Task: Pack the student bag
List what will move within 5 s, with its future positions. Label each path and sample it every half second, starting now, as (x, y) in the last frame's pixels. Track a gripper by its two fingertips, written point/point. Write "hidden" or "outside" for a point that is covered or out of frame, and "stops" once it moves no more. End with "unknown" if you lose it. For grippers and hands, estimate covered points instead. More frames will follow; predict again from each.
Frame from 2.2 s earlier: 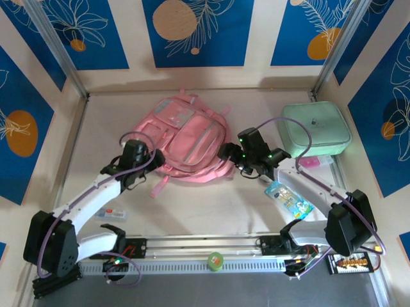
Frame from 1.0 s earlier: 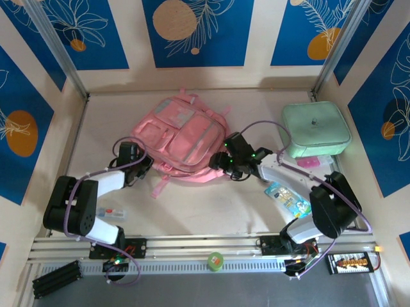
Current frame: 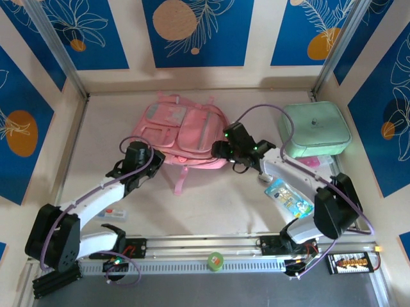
robot's left gripper: (163, 156)/(163, 156) (167, 156)/(167, 155) (167, 154)/(167, 154) (166, 154)/(167, 153) (165, 155)/(165, 154) (163, 155)/(164, 154) (158, 154)/(158, 154) (155, 158)/(155, 158) (148, 147)/(154, 142) (143, 170)/(152, 160) (158, 170)/(162, 161)
robot's right gripper: (217, 150)/(232, 152) (190, 172)/(199, 169) (187, 165)/(192, 163) (189, 162)/(194, 161) (201, 165)/(203, 164) (205, 164)/(209, 163) (212, 165)/(213, 165) (223, 166)/(223, 166) (200, 173)/(200, 173) (178, 171)/(178, 171) (173, 175)/(173, 175)

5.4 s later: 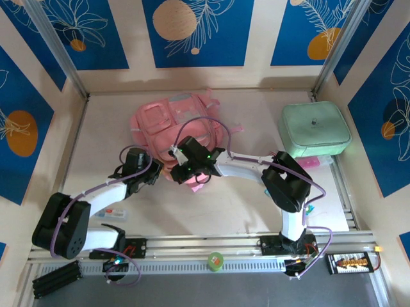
pink backpack: (179, 136) (179, 136) (179, 136) (180, 136) (186, 135) (192, 134) (197, 134) stops
robot's left gripper: (162, 167)/(162, 165) (160, 166)/(160, 165) (160, 166)/(160, 166) (160, 166)/(160, 165) (166, 163)/(166, 163) (154, 151)/(163, 144) (155, 160)/(164, 154) (161, 158)/(168, 154) (161, 158)/(164, 156) (162, 157)/(163, 156) (159, 156)/(160, 156)
robot's right gripper: (174, 176)/(174, 176) (193, 171)/(193, 171) (195, 171)/(198, 170) (210, 165)/(210, 165) (220, 167)/(220, 167) (199, 174)/(200, 174) (180, 172)/(181, 172) (180, 173)/(180, 173) (180, 174)/(181, 174) (197, 172)/(197, 172) (218, 164)/(218, 164)

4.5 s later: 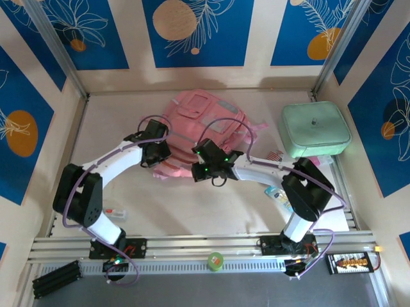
pink backpack: (199, 134) (198, 133) (197, 133) (198, 135) (203, 140) (204, 141) (204, 141) (203, 141) (202, 139) (196, 139) (192, 141)
robot's left gripper: (162, 157)/(163, 157) (159, 156)/(160, 156) (157, 160)/(158, 160) (165, 163)/(165, 163) (171, 172)/(182, 172) (187, 147)/(201, 159) (197, 149)/(202, 165) (196, 151)/(200, 166) (196, 151)/(197, 154) (185, 144)/(186, 145) (185, 141)/(185, 142)
robot's right gripper: (196, 172)/(196, 172) (218, 164)/(218, 164) (232, 157)/(233, 157) (233, 154)/(245, 155) (238, 151)/(252, 155) (239, 146)/(258, 153) (242, 145)/(261, 157) (240, 138)/(257, 152) (233, 137)/(251, 148) (223, 122)/(237, 132) (212, 126)/(224, 134)

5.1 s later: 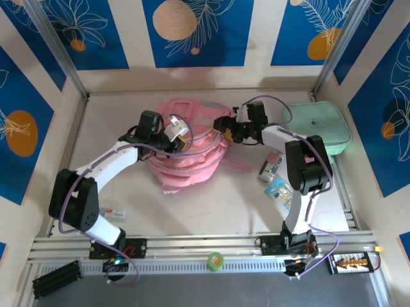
robot's left gripper: (184, 142)/(185, 143) (184, 142)/(185, 143) (184, 143)/(185, 143) (184, 143)/(185, 144) (184, 143)/(185, 144) (184, 143)/(185, 144) (185, 143)/(185, 144) (186, 142)/(186, 142) (189, 144)/(190, 144) (193, 141)/(193, 141) (192, 139)/(192, 140)
robot's right gripper: (212, 128)/(222, 135) (215, 133)/(222, 137) (217, 138)/(221, 140) (218, 139)/(221, 140) (219, 142)/(222, 144) (218, 140)/(221, 142) (219, 143)/(219, 143) (213, 153)/(213, 153) (198, 161)/(198, 161) (199, 161)/(205, 161) (217, 135)/(224, 144)

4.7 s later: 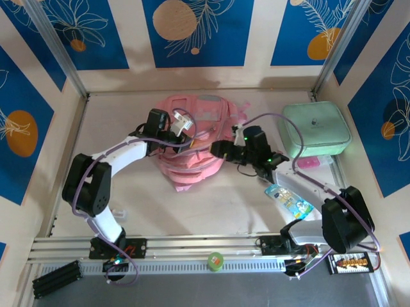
robot's left gripper: (192, 140)/(192, 141) (192, 140)/(193, 140) (191, 140)/(194, 143) (177, 146)/(188, 149) (184, 158)/(193, 157) (185, 159)/(193, 158) (187, 158)/(194, 158) (189, 159)/(196, 159) (192, 158)/(193, 158) (188, 158)/(188, 158) (173, 158)/(174, 158)
robot's right gripper: (210, 148)/(219, 151) (211, 129)/(218, 141) (200, 131)/(206, 143) (199, 138)/(201, 141) (198, 139)/(200, 142) (198, 140)/(199, 142) (198, 140)/(199, 142) (198, 140)/(199, 142) (198, 139)/(200, 142) (201, 139)/(202, 141) (212, 137)/(214, 139)

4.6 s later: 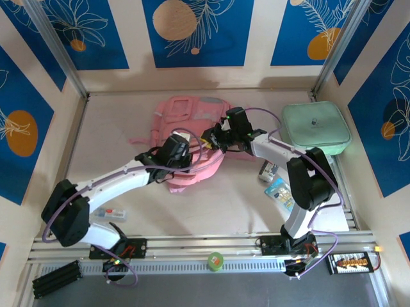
pink backpack: (192, 139) (197, 141) (203, 142) (209, 143) (210, 144) (211, 145) (212, 145) (213, 145) (209, 141) (192, 133) (192, 133)
robot's left gripper: (185, 157)/(186, 157) (174, 159)/(175, 159) (188, 164)/(189, 164) (197, 166)/(198, 166) (186, 163)/(186, 164) (179, 160)/(179, 160) (176, 151)/(176, 151) (174, 139)/(175, 139) (159, 129)/(169, 134) (130, 132)/(154, 132) (137, 132)/(160, 133)
robot's right gripper: (202, 139)/(203, 141) (213, 137)/(215, 139) (212, 144)/(218, 151) (210, 150)/(215, 156) (216, 143)/(217, 144) (220, 140)/(221, 141) (224, 138)/(225, 139) (225, 137)/(226, 138) (218, 138)/(219, 139) (196, 139)/(207, 148) (249, 149)/(270, 159)

